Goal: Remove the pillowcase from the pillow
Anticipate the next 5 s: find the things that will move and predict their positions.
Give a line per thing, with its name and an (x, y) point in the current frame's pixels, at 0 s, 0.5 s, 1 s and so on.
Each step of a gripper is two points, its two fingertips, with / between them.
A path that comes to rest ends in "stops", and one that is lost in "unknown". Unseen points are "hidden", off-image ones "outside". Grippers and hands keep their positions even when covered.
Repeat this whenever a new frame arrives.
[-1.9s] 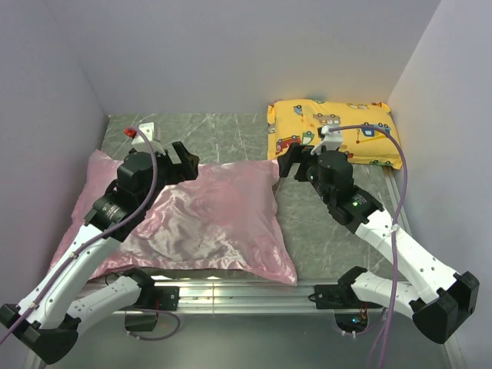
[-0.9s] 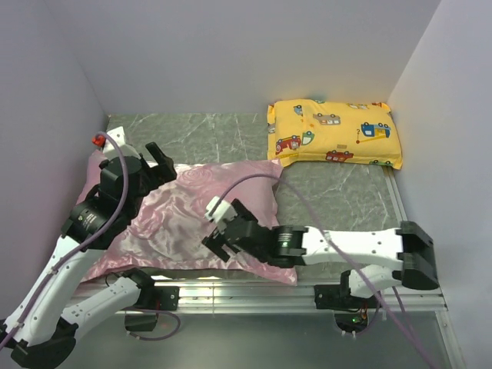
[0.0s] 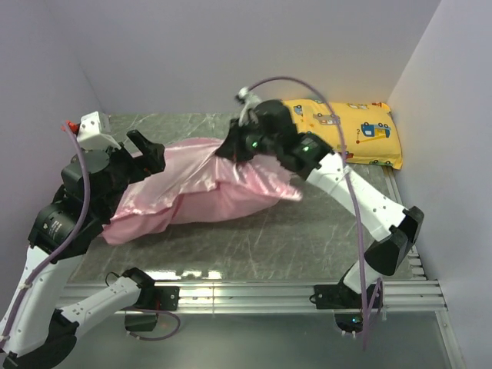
pink pillowcase: (191, 184) (194, 172) (195, 169) (200, 165) (207, 186) (194, 190) (202, 197) (204, 197) (232, 200) (243, 196) (240, 193)
robot's left gripper: (131, 154)/(163, 145) (151, 172)/(181, 166) (163, 185)/(192, 181) (181, 182)/(181, 182) (198, 156)/(198, 156) (203, 146)/(203, 146) (199, 146)/(199, 146) (206, 144)/(206, 144) (221, 149)/(221, 149) (233, 141)/(250, 135) (159, 150)/(181, 139)
robot's right gripper: (216, 153)/(216, 153) (234, 131)/(234, 131) (233, 131)/(233, 131) (234, 137)/(234, 137) (262, 137)/(262, 137) (253, 172)/(254, 172) (261, 132)/(284, 134) (235, 215)/(259, 206) (289, 191)/(289, 191) (311, 191)/(315, 192) (282, 172)/(306, 172)

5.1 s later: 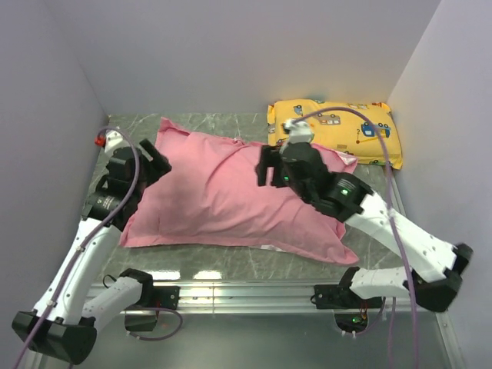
pink pillowcase: (238, 193) (238, 193) (243, 192) (248, 192) (248, 193) (253, 192) (258, 190) (257, 188) (255, 188) (255, 188) (260, 185)
white pillow: hidden hidden (243, 189) (243, 189) (244, 190) (246, 189) (249, 188) (248, 186) (248, 186) (248, 186) (252, 183)
robot's left gripper: (145, 172)/(166, 158) (149, 192)/(163, 180) (155, 183)/(155, 183) (154, 178)/(159, 174) (177, 176)/(199, 172) (173, 173)/(173, 173) (161, 190)/(161, 190) stops
robot's right gripper: (256, 168)/(280, 165) (193, 187)/(211, 179) (239, 180)/(239, 180) (264, 189)/(264, 189) (261, 190)/(261, 190) (274, 184)/(274, 184) (272, 189)/(273, 189) (231, 162)/(254, 156) (178, 200)/(200, 183) (198, 188)/(198, 188) (199, 184)/(215, 180)

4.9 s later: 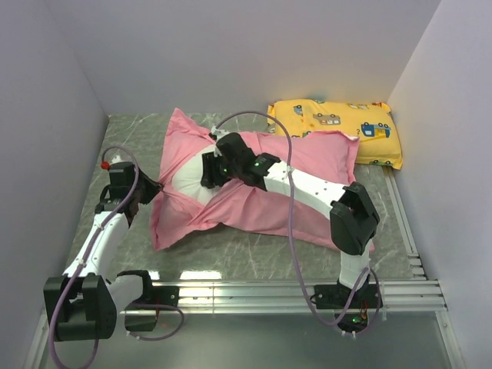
pink pillowcase: (260, 185) (259, 185) (264, 184) (287, 178) (290, 175) (291, 175) (292, 175) (293, 176) (292, 177) (294, 183) (288, 188)
white pillow: (252, 183) (252, 183) (257, 183) (278, 178) (283, 174) (283, 174) (283, 174) (283, 175) (283, 175) (279, 188) (275, 194)
robot's left gripper: (161, 186)/(161, 186) (161, 191)/(161, 191) (162, 195)/(162, 195) (175, 192)/(175, 192) (169, 177)/(185, 168) (172, 183)/(191, 171) (201, 200)/(215, 188) (203, 207)/(204, 206) (200, 217)/(201, 216) (195, 205)/(196, 204) (180, 194)/(190, 186)
robot's right gripper: (202, 183)/(214, 180) (179, 189)/(203, 179) (206, 183)/(206, 183) (241, 174)/(241, 174) (244, 161)/(244, 161) (241, 161)/(241, 161) (239, 162)/(239, 162) (236, 161)/(236, 161) (243, 149)/(243, 149) (237, 189)/(237, 189) (227, 205)/(227, 205)

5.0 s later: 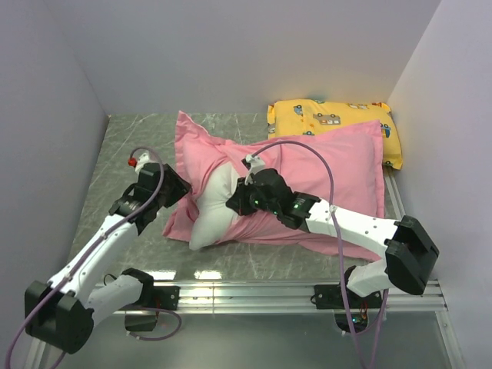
pink pillowcase: (288, 188) (287, 189) (286, 189) (283, 191) (284, 191) (277, 191) (271, 190) (270, 190) (271, 189) (274, 189) (281, 187)
white pillow: (275, 194) (274, 194) (272, 195) (269, 195) (265, 191) (258, 185) (250, 181) (249, 181) (250, 181) (248, 179) (233, 172)
robot's left gripper: (179, 192)/(189, 185) (196, 174)/(215, 169) (177, 162)/(177, 162) (194, 165)/(195, 164) (183, 153)/(199, 140) (153, 137)/(173, 121) (168, 173)/(191, 162) (189, 178)/(200, 174) (192, 175)/(192, 175) (189, 175)/(189, 175) (151, 156)/(151, 155)
robot's right gripper: (227, 204)/(227, 204) (227, 201)/(227, 201) (235, 203)/(235, 203) (248, 203)/(248, 203) (238, 191)/(238, 191) (224, 174)/(224, 174) (201, 155)/(201, 155) (203, 163)/(203, 163) (211, 160)/(230, 157) (248, 176)/(266, 175) (298, 166)/(298, 166)

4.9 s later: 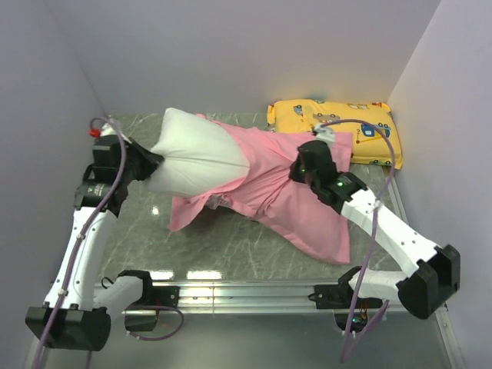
pink pillowcase: (281, 186) (283, 194) (281, 197) (276, 198) (272, 200) (269, 201) (269, 200) (266, 193) (257, 202) stops
white pillow: (234, 170) (229, 183) (227, 191) (227, 191) (227, 192) (226, 192) (223, 193) (213, 191) (209, 196) stops
robot's left gripper: (160, 158)/(160, 158) (153, 180)/(154, 179) (123, 171)/(139, 156) (175, 170)/(198, 160) (193, 167)/(193, 167) (192, 167)/(192, 167) (189, 166)/(189, 166) (162, 168)/(162, 168) (160, 173)/(160, 173) stops
robot's right gripper: (293, 167)/(293, 167) (297, 176)/(297, 176) (277, 195)/(277, 195) (265, 199)/(265, 199) (254, 188)/(269, 187) (232, 157)/(255, 154) (250, 152)/(250, 152) (276, 148)/(276, 148) (268, 147)/(291, 149) (234, 225)/(256, 215) (207, 250)/(228, 242)

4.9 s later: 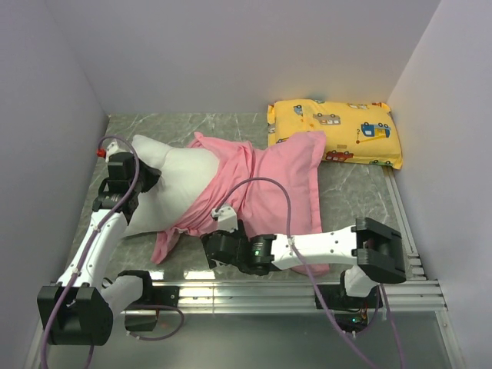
pink pillowcase: (255, 200) (255, 200) (248, 195) (251, 180) (244, 201) (243, 207) (243, 205) (244, 196) (247, 189) (243, 191) (243, 191)
white pillow: (208, 196) (208, 196) (206, 195) (220, 186) (217, 193) (218, 194) (217, 194) (211, 190) (208, 187) (204, 187) (204, 187)
robot's left gripper: (158, 172)/(158, 172) (158, 172)/(158, 172) (148, 155)/(149, 154) (154, 146)/(167, 138) (142, 173)/(158, 158) (160, 176)/(160, 175) (161, 175)/(161, 175) (154, 173)/(154, 173) (148, 172)/(148, 172) (144, 172)/(144, 172) (144, 172)/(144, 172)
robot's right gripper: (208, 252)/(230, 243) (217, 234)/(218, 234) (232, 189)/(232, 189) (235, 155)/(235, 155) (240, 164)/(240, 164) (233, 148)/(254, 146) (223, 197)/(236, 191) (273, 182)/(273, 182) (296, 184)/(296, 184) (236, 170)/(262, 163) (211, 165)/(214, 164)

